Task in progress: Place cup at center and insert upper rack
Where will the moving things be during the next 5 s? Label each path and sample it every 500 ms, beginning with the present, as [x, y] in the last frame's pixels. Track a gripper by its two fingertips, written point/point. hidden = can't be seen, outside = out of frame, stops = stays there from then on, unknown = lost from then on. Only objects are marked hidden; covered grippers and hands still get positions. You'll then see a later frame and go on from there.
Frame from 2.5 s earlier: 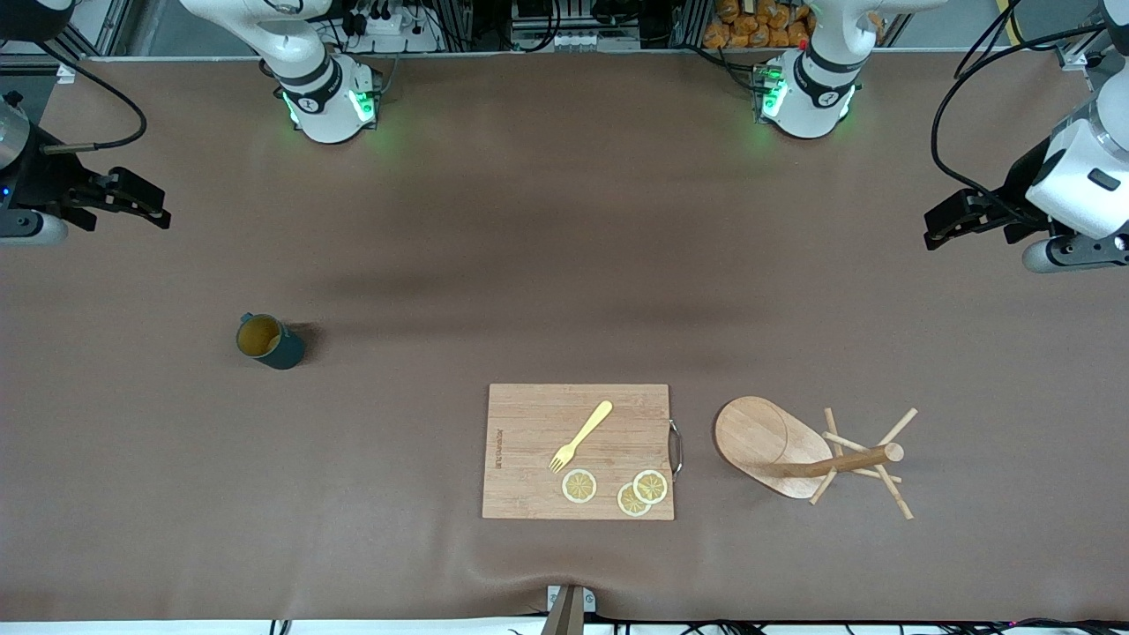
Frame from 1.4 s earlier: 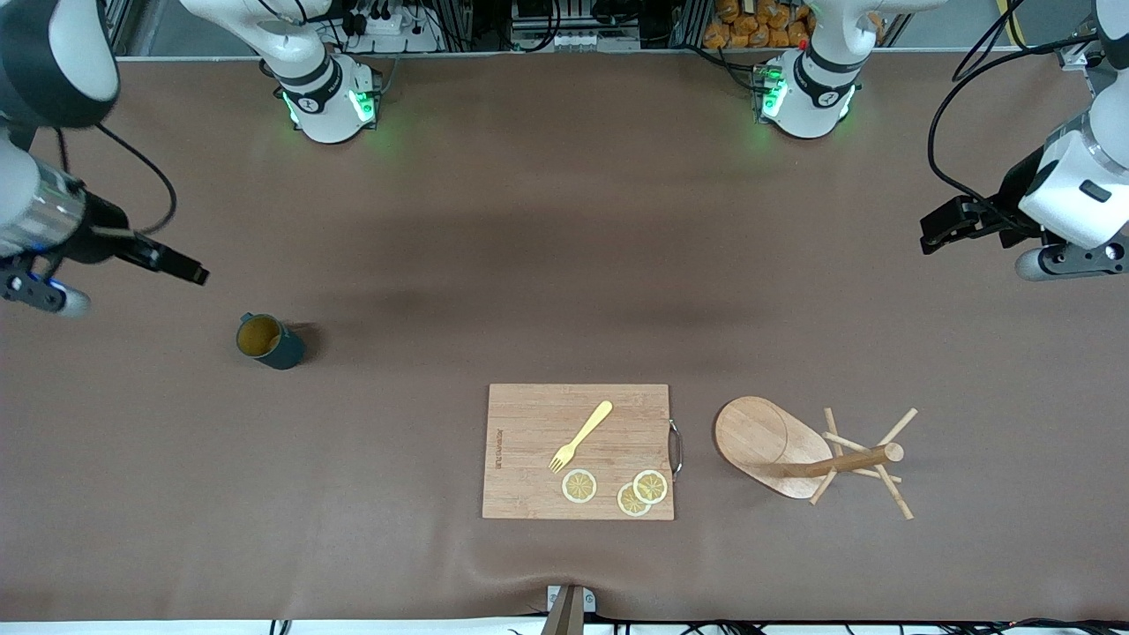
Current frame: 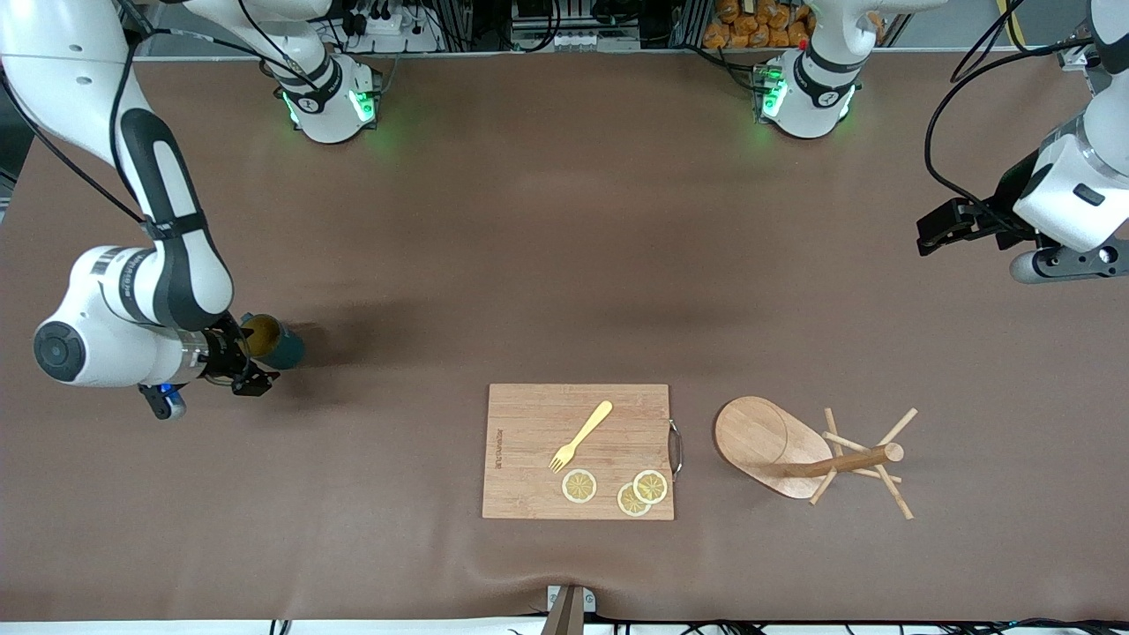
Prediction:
dark teal mug: [270, 340] [270, 340] [270, 340] [297, 335] [331, 329] [392, 307] [469, 275] [545, 244] [568, 240] stops
robot's right gripper: [248, 334]/[272, 374] [259, 340]/[281, 374] [267, 357]/[270, 362] [273, 363]/[275, 365] [323, 350]/[325, 351] [415, 298]/[417, 299] [522, 257]/[524, 258] [569, 248]/[570, 250] [582, 249]/[583, 250] [580, 258]/[583, 261] [570, 249]/[589, 274]

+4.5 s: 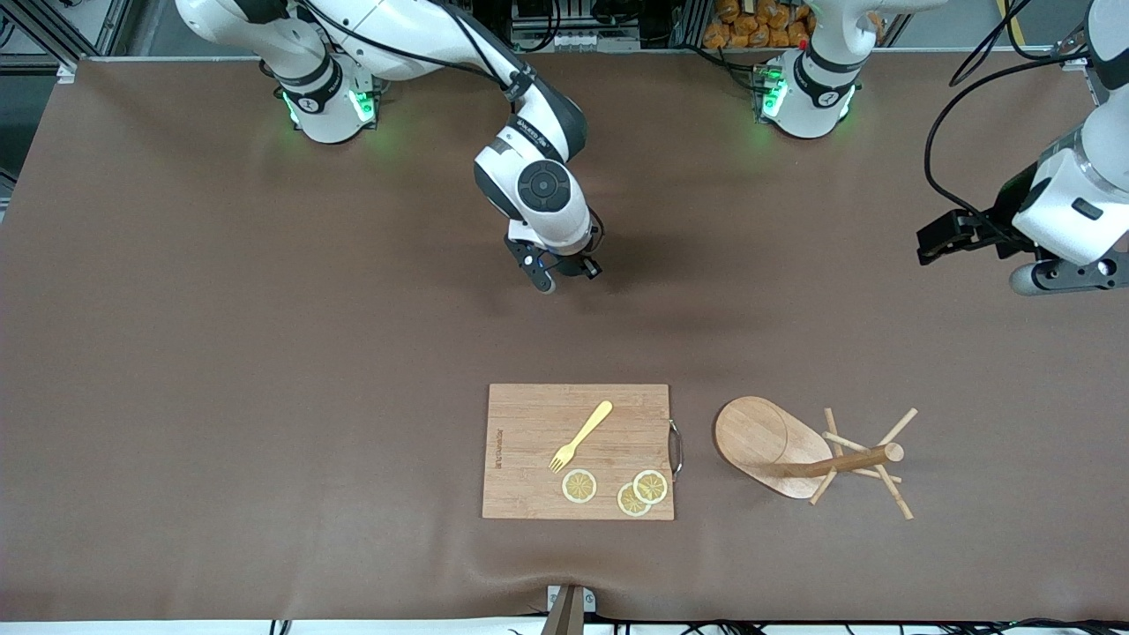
robot's left gripper: [922, 259]/[995, 253] [922, 266]/[996, 259] [906, 264]/[979, 259] [826, 256]/[889, 235] [721, 246]/[778, 214] [628, 236]/[675, 198] [554, 227]/[582, 184] [534, 230]/[556, 191] [522, 241]/[546, 206] [524, 252]/[547, 219] [530, 252]/[555, 220]
robot's right gripper: [580, 258]/[582, 262] [570, 248]/[590, 275] [494, 248]/[533, 280] [317, 266]/[369, 284] [161, 246]/[221, 245] [125, 229]/[190, 228] [112, 225]/[178, 225] [94, 223]/[159, 226] [91, 230]/[158, 233] [103, 231]/[171, 231] [107, 231]/[176, 231]

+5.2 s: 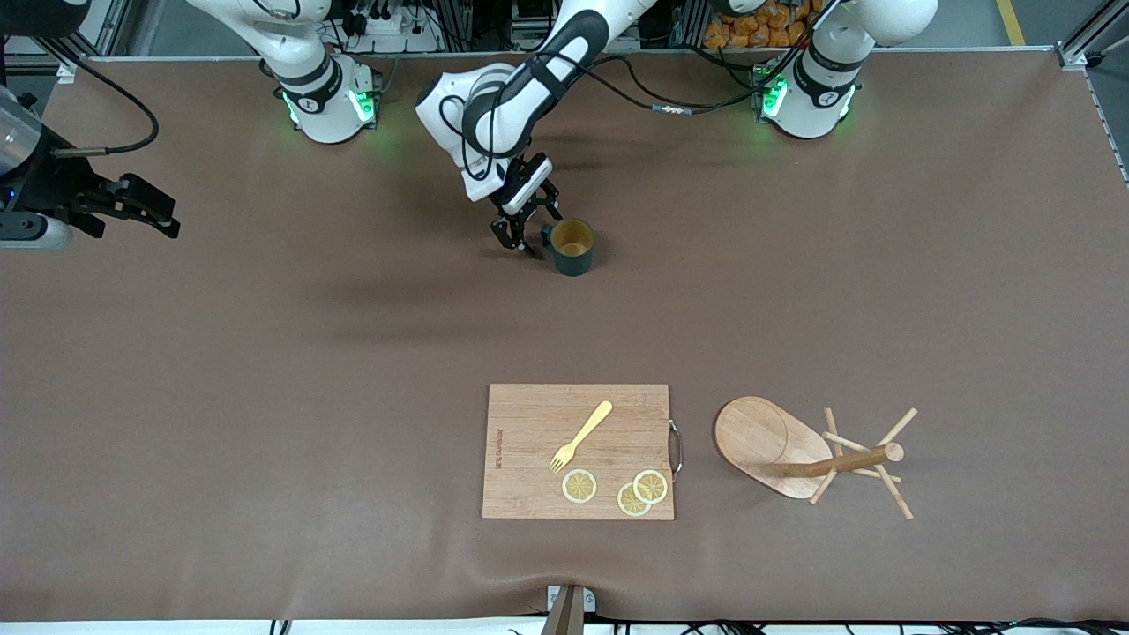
dark teal mug: [570, 247] [570, 247] [571, 248] [571, 249] [579, 262] [612, 287] [656, 315] [696, 337] [743, 350] [779, 369] [795, 398]
robot's left gripper: [531, 250]/[557, 218] [536, 246]/[559, 216] [543, 239]/[556, 221] [544, 237]/[549, 230] [541, 247]/[546, 239] [573, 262]/[578, 251] [624, 290]/[627, 277] [679, 321]/[680, 305] [729, 333]/[728, 316] [860, 358]/[857, 340] [859, 393]/[855, 376]

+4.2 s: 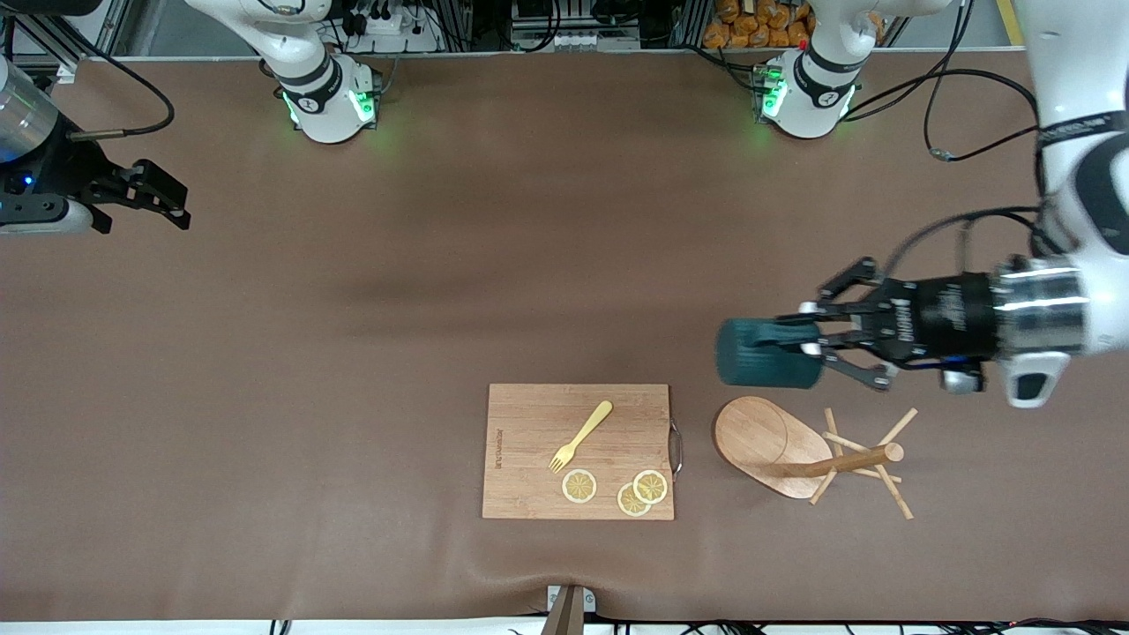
dark teal mug: [769, 353] [786, 381] [802, 410] [818, 438] [811, 442] [813, 447] [816, 448] [820, 448] stops
robot's left gripper: [781, 343]/[780, 325] [872, 371]/[869, 353] [854, 405]/[850, 389] [844, 420]/[840, 405] [837, 425]/[833, 411] [836, 431]/[833, 417] [848, 435]/[844, 421] [848, 435]/[844, 421] [849, 435]/[845, 421] [851, 450]/[838, 401] [878, 440]/[860, 378]

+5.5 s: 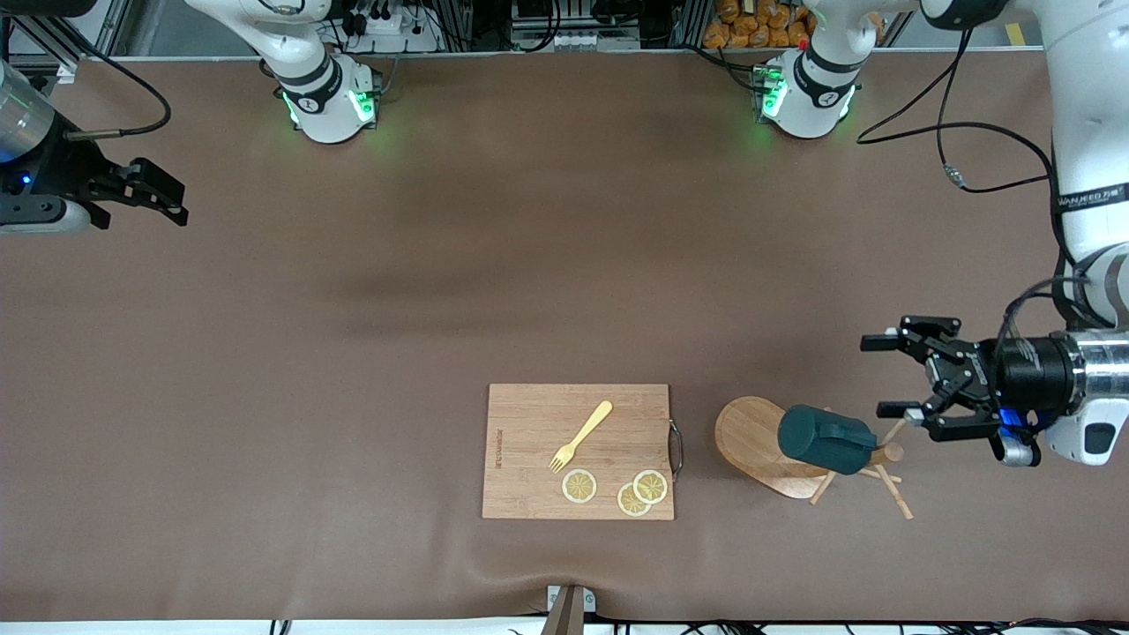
robot's left gripper: [876, 407]/[860, 344] [815, 333]/[827, 283] [822, 307]/[861, 271] [827, 297]/[886, 274] [903, 298]/[969, 289] [975, 283]/[1040, 271] [947, 267]/[1013, 258] [943, 262]/[1010, 254] [956, 256]/[1024, 247] [964, 241]/[1033, 231] [969, 224]/[1042, 214]

